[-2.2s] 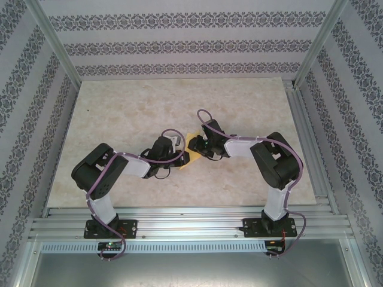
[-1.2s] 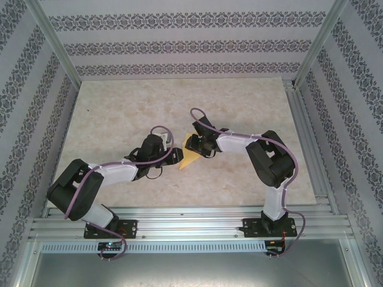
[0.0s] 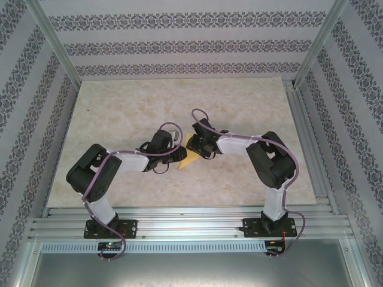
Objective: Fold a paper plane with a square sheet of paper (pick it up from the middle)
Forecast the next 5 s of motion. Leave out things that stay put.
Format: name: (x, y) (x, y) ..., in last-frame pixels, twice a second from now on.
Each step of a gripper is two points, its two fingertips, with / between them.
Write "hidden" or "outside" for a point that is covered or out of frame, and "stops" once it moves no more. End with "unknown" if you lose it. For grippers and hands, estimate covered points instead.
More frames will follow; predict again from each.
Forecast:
robot's right gripper: (190, 148)/(196, 151) (190, 148)/(196, 151) (192, 148)/(196, 151) (193, 148)/(197, 151) (194, 141)/(196, 143) (190, 150)/(190, 150) (190, 152)/(190, 152) (191, 153)/(191, 153) (192, 146)/(192, 146) stops

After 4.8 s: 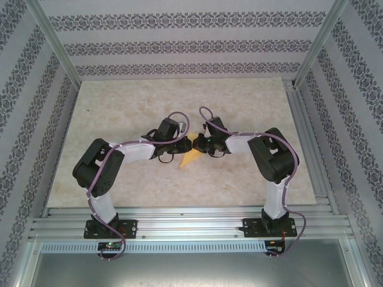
robot's left gripper: (189, 147)/(191, 147) (187, 152)/(188, 152) stops
robot's right gripper: (192, 148)/(192, 148) (192, 147)/(192, 147) (192, 144)/(192, 144) (191, 146)/(191, 147) (198, 139)/(199, 140) (205, 130)/(205, 130) (193, 139)/(193, 139) (197, 137)/(197, 137) (204, 132)/(204, 132) (200, 131)/(200, 131) (190, 145)/(190, 145)

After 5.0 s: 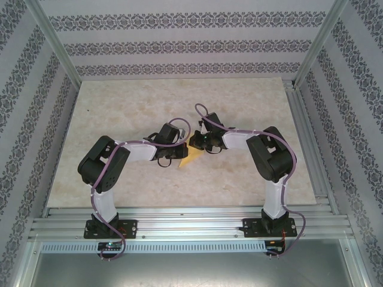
robot's left gripper: (186, 154)/(187, 154) (187, 156)/(189, 155) (188, 158)/(190, 157) (186, 160)/(188, 159) (185, 161)/(186, 161) (182, 164)/(183, 164) (182, 166)/(182, 166) (181, 167)/(181, 167) (179, 169)/(180, 169) (179, 166)/(179, 166) (188, 156)/(188, 156)

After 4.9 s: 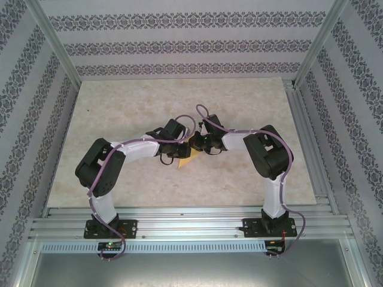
yellow folded paper: (191, 147) (191, 147) (191, 147) (191, 147) (191, 147) (191, 147) (191, 147) (191, 146) (199, 136) (194, 141) (190, 145)
robot's left gripper: (188, 154)/(189, 154) (185, 158)/(185, 158) (182, 163)/(182, 163) (178, 166)/(178, 166) (181, 165)/(181, 165) (181, 165)/(181, 165) (181, 165)/(181, 165) (181, 165)/(181, 165) (181, 165)/(182, 165) (181, 163)/(183, 163) (181, 159)/(181, 159)
robot's right gripper: (188, 147)/(188, 147) (188, 147)/(188, 147) (188, 147)/(188, 147) (188, 147)/(188, 147) (188, 147)/(188, 147) (189, 151)/(189, 151) (185, 157)/(185, 157) (186, 155)/(186, 155) (195, 142)/(195, 142) (190, 147)/(190, 147) (183, 155)/(183, 155)

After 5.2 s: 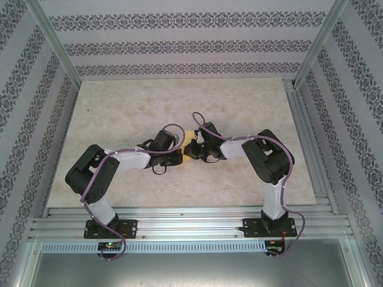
yellow folded paper: (190, 145) (190, 145) (190, 145) (190, 146) (189, 146) (189, 146) (189, 146) (184, 130) (182, 129) (180, 128) (177, 128)
robot's left gripper: (181, 160)/(181, 160) (180, 161)/(180, 161) (180, 161)/(180, 161) (180, 161)/(180, 161) (176, 160)/(183, 160) (162, 151)/(177, 149) (154, 153)/(171, 148) (163, 150)/(176, 144) (172, 146)/(179, 140) (172, 136)/(176, 133) (173, 134)/(173, 134)
robot's right gripper: (183, 155)/(183, 155) (184, 154)/(184, 154) (188, 150)/(188, 150) (193, 141)/(194, 141) (198, 134)/(203, 138) (187, 142)/(193, 146) (185, 142)/(186, 143) (183, 127)/(183, 127) (178, 120)/(179, 120) (178, 123)/(178, 123) (178, 124)/(179, 126)

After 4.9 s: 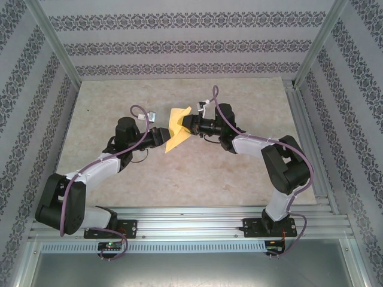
yellow folded paper: (178, 127) (175, 129) hidden (161, 136) (165, 140) (166, 140) (167, 141) (169, 142) (181, 142) (191, 142) (191, 142)
robot's left gripper: (173, 134)/(174, 134) (165, 132)/(167, 132) (156, 134)/(158, 135) (156, 143)/(160, 144) (164, 149)/(179, 152) (141, 143)/(158, 138) (128, 152)/(143, 142) (129, 151)/(145, 140) (133, 151)/(149, 141) (145, 151)/(160, 142) (162, 152)/(175, 146)
robot's right gripper: (177, 124)/(178, 124) (198, 120)/(209, 125) (216, 127)/(231, 133) (219, 129)/(234, 136) (218, 133)/(233, 140) (180, 138)/(193, 139) (156, 152)/(160, 152) (163, 156)/(168, 156) (189, 158)/(196, 157) (190, 141)/(197, 142) (190, 145)/(196, 146)

